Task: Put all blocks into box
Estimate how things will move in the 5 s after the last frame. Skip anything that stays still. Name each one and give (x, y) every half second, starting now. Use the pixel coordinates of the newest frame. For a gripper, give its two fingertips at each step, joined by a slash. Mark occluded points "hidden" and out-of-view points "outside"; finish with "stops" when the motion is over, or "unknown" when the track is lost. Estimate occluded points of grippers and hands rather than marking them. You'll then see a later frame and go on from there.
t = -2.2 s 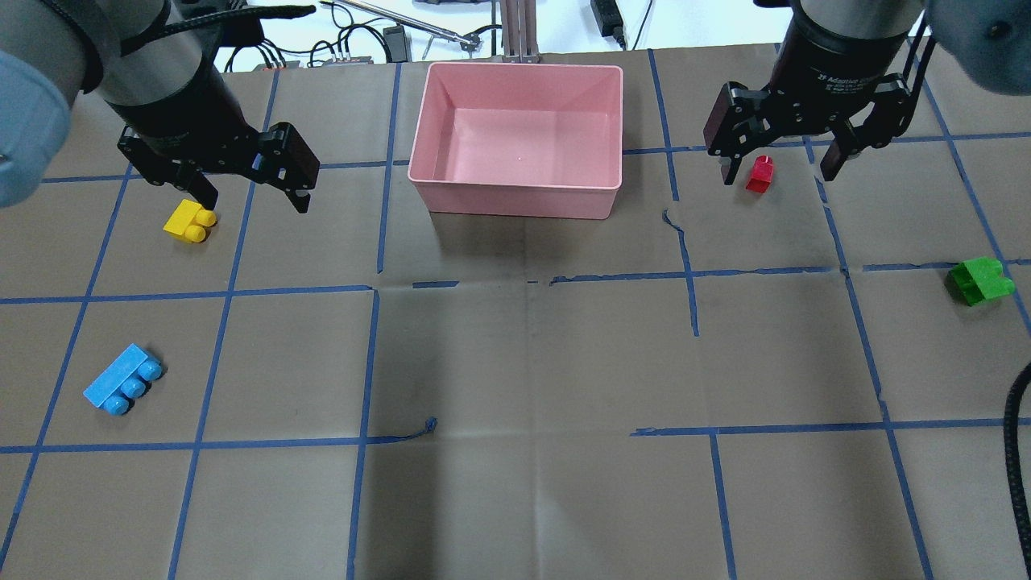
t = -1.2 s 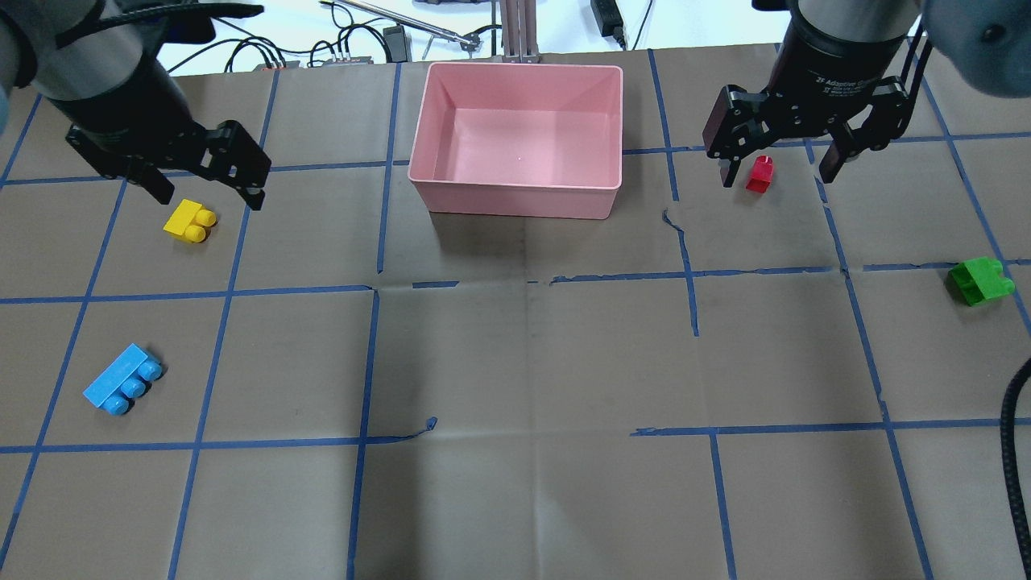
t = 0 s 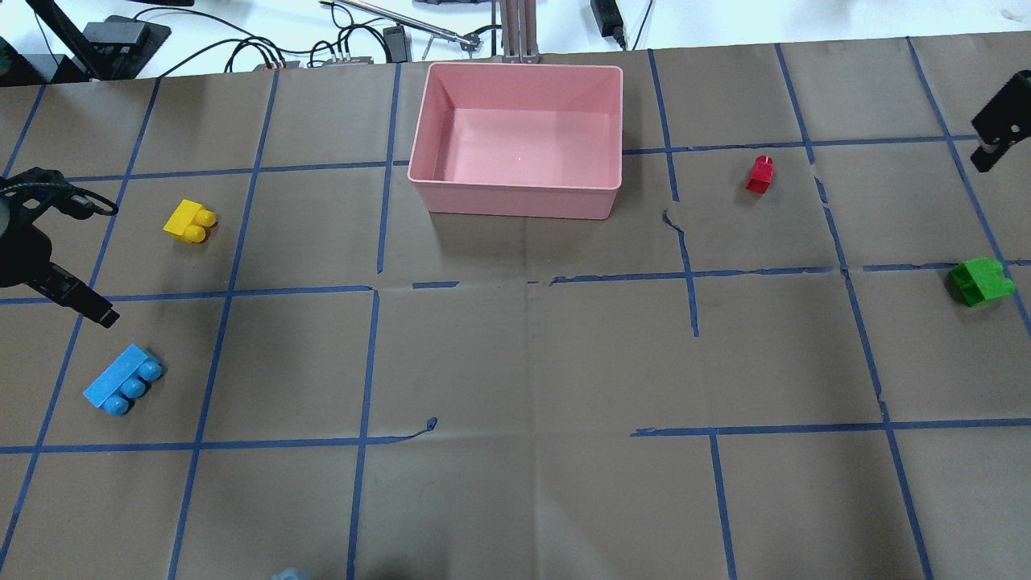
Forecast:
blue block: (122, 379) (122, 379) (122, 379) (121, 377) (115, 354) (164, 261) (266, 160) (394, 127) (466, 140) (482, 161) (482, 161)
green block: (979, 280) (979, 280) (979, 280) (979, 280) (979, 280) (979, 280) (981, 279) (1000, 242) (1008, 162) (934, 101) (772, 85)
robot's left gripper: (66, 294)/(113, 321) (89, 324)/(125, 355) (112, 350)/(143, 383) (126, 365)/(148, 389) (116, 350)/(140, 368) (147, 245)/(176, 262) (267, 144)/(299, 158) (409, 108)/(439, 125) (444, 112)/(476, 130) (346, 102)/(391, 123) (227, 156)/(271, 173)
robot's right gripper: (982, 166)/outside outside outside (978, 275)/outside (959, 288)/(1014, 278) (956, 290)/(1010, 280) (963, 289)/(1002, 281) (983, 257)/(1021, 249) (998, 175)/outside (924, 91)/(971, 86) (750, 74)/(797, 71)

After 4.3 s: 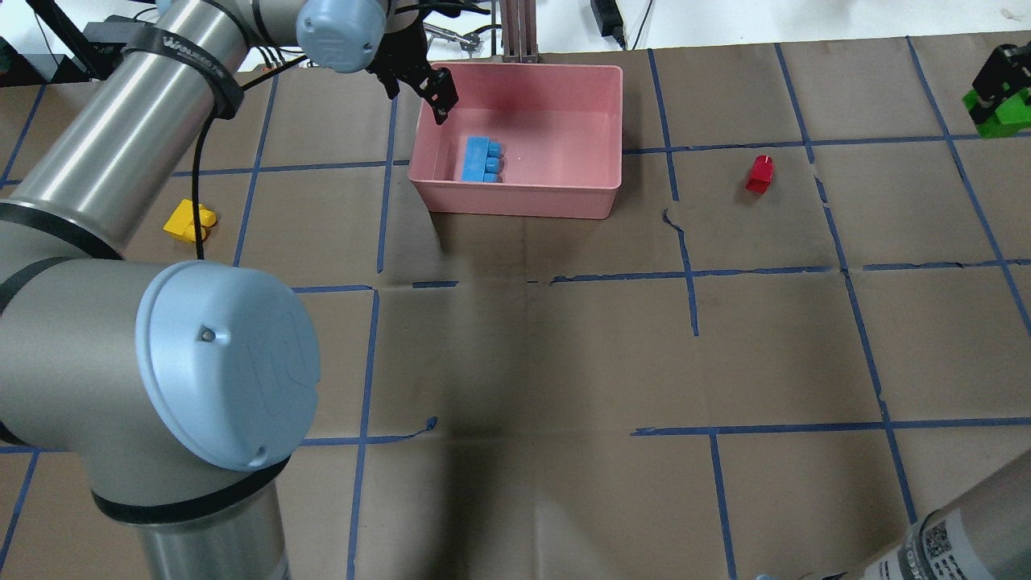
yellow block: (190, 221) (190, 221) (190, 221) (190, 221) (221, 196) (276, 150) (331, 105) (443, 103) (480, 137) stops
green block: (999, 108) (836, 92) (674, 75) (599, 114) (567, 140) (564, 155) (561, 170) stops
robot's left gripper: (393, 97)/(437, 120) (272, 135)/(316, 154) (182, 175)/(228, 191) (160, 208)/(202, 224) (171, 224)/(205, 238) (194, 190)/(221, 203) (303, 108)/(334, 124) (435, 104)/(467, 116) (442, 110)/(489, 129) (375, 117)/(429, 133) (289, 139)/(356, 151)
robot's right gripper: (970, 120)/(1015, 114) (824, 73)/(872, 69) (648, 83)/(692, 82) (568, 130)/(606, 130) (528, 145)/(572, 148) (531, 113)/(591, 118) (633, 63)/(697, 69) (713, 89)/(775, 93) (741, 142)/(798, 149) (734, 159)/(786, 166) (741, 169)/(773, 173)

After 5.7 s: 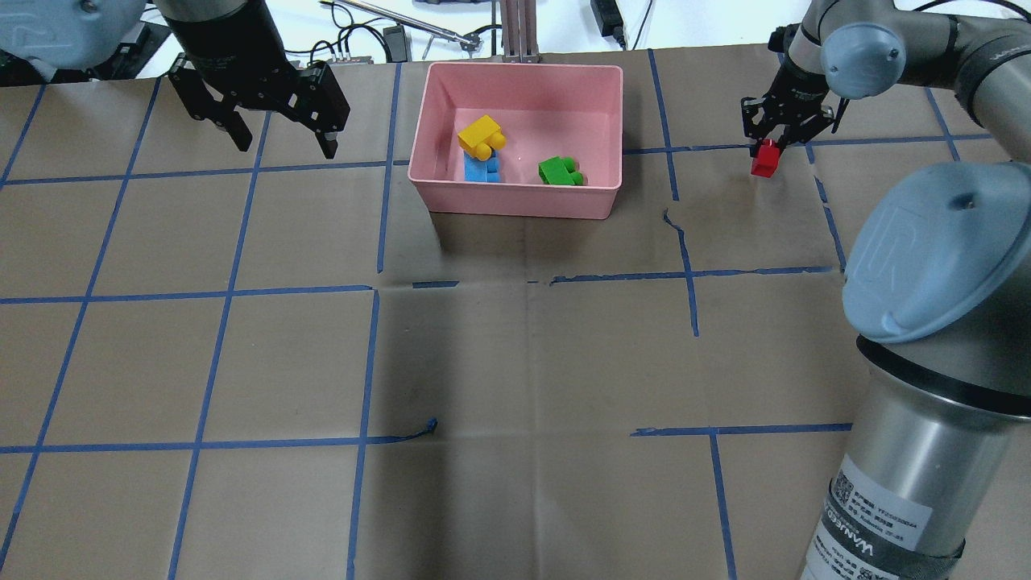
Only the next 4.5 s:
red block: (765, 158) (776, 105) (677, 83) (580, 111) (568, 143) (581, 155) (591, 166) stops
robot's left gripper: (252, 146)/(330, 152) (238, 148)/(319, 154) (236, 148)/(317, 154) (238, 148)/(320, 154) (235, 142)/(316, 147) (220, 141)/(302, 144) (214, 143)/(296, 145) stops
robot's right gripper: (752, 154)/(772, 156) (758, 102)/(780, 104) (656, 74)/(679, 76) (562, 112)/(583, 115) (547, 130)/(582, 134) (542, 109)/(601, 115) (613, 98)/(682, 97) (696, 140)/(777, 137) (704, 167)/(788, 166) (703, 168)/(787, 167)

